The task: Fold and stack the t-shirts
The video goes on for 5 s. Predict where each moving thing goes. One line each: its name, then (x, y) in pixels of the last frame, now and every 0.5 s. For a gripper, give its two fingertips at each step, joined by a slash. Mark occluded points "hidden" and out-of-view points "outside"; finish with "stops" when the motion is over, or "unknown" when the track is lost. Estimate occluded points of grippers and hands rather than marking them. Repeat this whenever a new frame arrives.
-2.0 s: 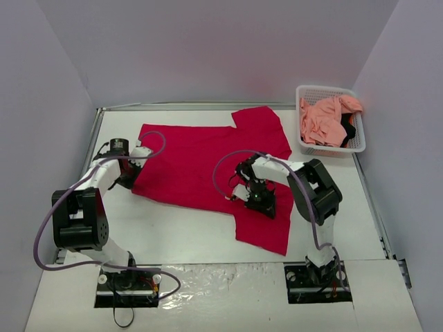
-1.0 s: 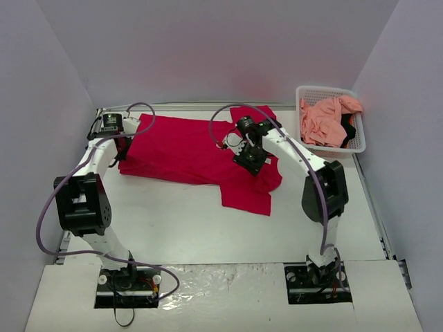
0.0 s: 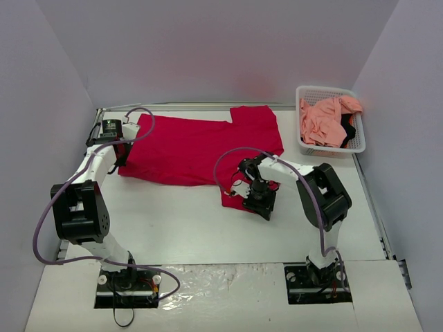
red t-shirt: (208, 155) (208, 155) (208, 156) (211, 161) (210, 166) (210, 163) (209, 159) (209, 156) stops
left gripper: (123, 165)/(125, 166) (122, 168)/(124, 168) (122, 176)/(124, 176) (121, 198)/(123, 199) (120, 208)/(122, 209) (121, 203)/(123, 203) (121, 188)/(123, 189) (122, 179)/(124, 179) (123, 177)/(126, 178) (119, 176)/(126, 179) (118, 185)/(128, 189)
right gripper: (264, 216)/(269, 220) (265, 216)/(269, 218) (268, 215)/(270, 216) (277, 212)/(280, 211) (285, 209)/(288, 208) (285, 186)/(288, 184) (276, 157)/(279, 155) (270, 143)/(273, 142) (267, 141)/(271, 138) (266, 142)/(274, 135) (253, 160)/(262, 151)

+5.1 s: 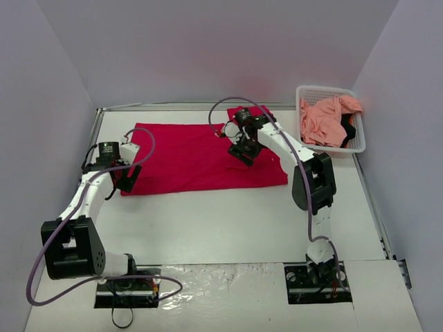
right gripper: (249, 165)/(258, 157) (244, 174)/(251, 166) (245, 169)/(251, 162) (247, 167)/(253, 160) (246, 167)/(252, 160) (244, 167)/(250, 161) (245, 168)/(250, 163) (245, 164)/(247, 162) (243, 157)/(245, 155) (235, 155)/(238, 153) (231, 154)/(233, 152)

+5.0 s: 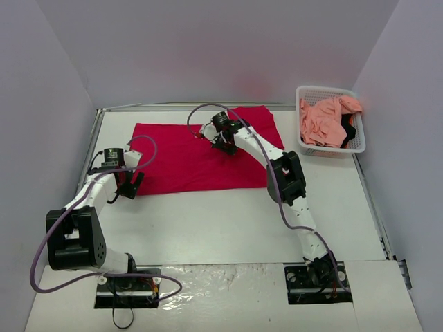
red t-shirt: (209, 155) (209, 154) (209, 154) (209, 154) (209, 155) (209, 155) (210, 160) (213, 174) (217, 187) stops
left gripper: (121, 194)/(133, 199) (121, 194)/(132, 198) (122, 193)/(132, 197) (122, 192)/(131, 195) (122, 192)/(129, 195) (123, 193)/(127, 194) (122, 194)/(124, 195) (114, 203)/(119, 206) (109, 211)/(120, 219) (114, 180)/(126, 187) (131, 150)/(144, 153)
right gripper: (231, 154)/(233, 153) (240, 161)/(244, 158) (253, 172)/(261, 166) (267, 183)/(277, 174) (275, 188)/(283, 180) (281, 189)/(286, 185) (288, 192)/(290, 190) (296, 202)/(300, 199) (300, 213)/(309, 202) (288, 181)/(300, 169) (264, 165)/(277, 154)

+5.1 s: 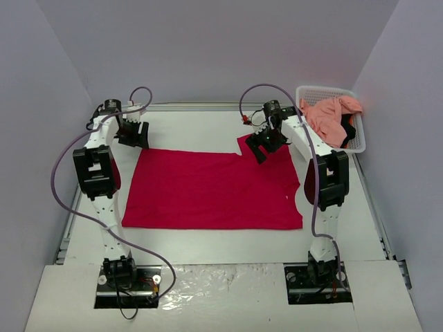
left gripper: (134, 146)/(147, 148) (141, 149)/(148, 150) (142, 151)/(145, 151) (140, 147)/(143, 147) (143, 144)/(146, 143) (143, 146)/(146, 146) (143, 147)/(146, 147) (143, 147)/(146, 147) (143, 147)/(146, 147) (143, 148)/(145, 147) (139, 153)/(142, 153)
right gripper: (261, 163)/(274, 151) (261, 165)/(274, 153) (265, 150)/(279, 141) (271, 124)/(285, 120) (271, 124)/(284, 122) (268, 132)/(280, 129) (269, 132)/(279, 130) (270, 131)/(277, 130) (273, 132)/(276, 132) (275, 130)/(278, 129) (279, 133)/(282, 132)

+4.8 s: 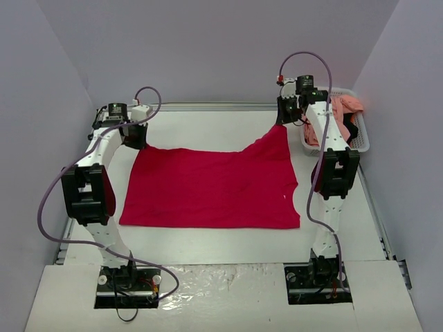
red t-shirt: (214, 185) (211, 189) (209, 196) (207, 200) stops
left gripper: (142, 149)/(145, 148) (134, 160)/(137, 160) (128, 171)/(130, 170) (125, 177)/(128, 176) (127, 185)/(130, 184) (122, 195)/(132, 193) (122, 198)/(133, 196) (123, 197)/(134, 194) (123, 198)/(134, 195) stops
right gripper: (278, 124)/(281, 124) (281, 146)/(284, 145) (286, 161)/(289, 160) (289, 174)/(291, 173) (289, 185)/(291, 184) (283, 192)/(292, 188) (280, 186)/(289, 181) (265, 185)/(273, 181) (264, 187)/(271, 182) (266, 192)/(273, 187) (258, 202)/(264, 196)

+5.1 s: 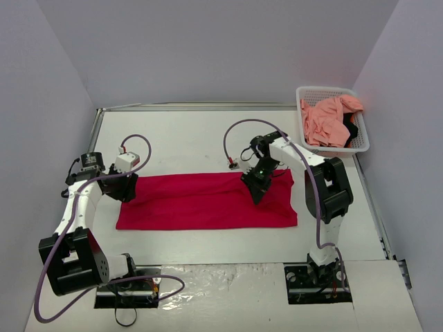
red t-shirt: (207, 201) (207, 201) (207, 201) (207, 201) (207, 200) (207, 199) (208, 198) (201, 186) (188, 181) stops
left gripper: (123, 201)/(134, 199) (123, 204)/(134, 201) (123, 205)/(134, 201) (125, 204)/(136, 200) (127, 203)/(140, 199) (126, 204)/(138, 200) (125, 204)/(136, 201) (116, 200)/(129, 202) (116, 200)/(129, 201) (110, 200)/(124, 200) (97, 201)/(111, 199)
right gripper: (256, 204)/(262, 198) (251, 214)/(257, 207) (255, 207)/(262, 199) (266, 194)/(276, 185) (275, 193)/(289, 181) (271, 195)/(286, 183) (268, 198)/(284, 184) (248, 155)/(262, 143) (222, 149)/(232, 141) (210, 157)/(221, 150) (187, 187)/(195, 174)

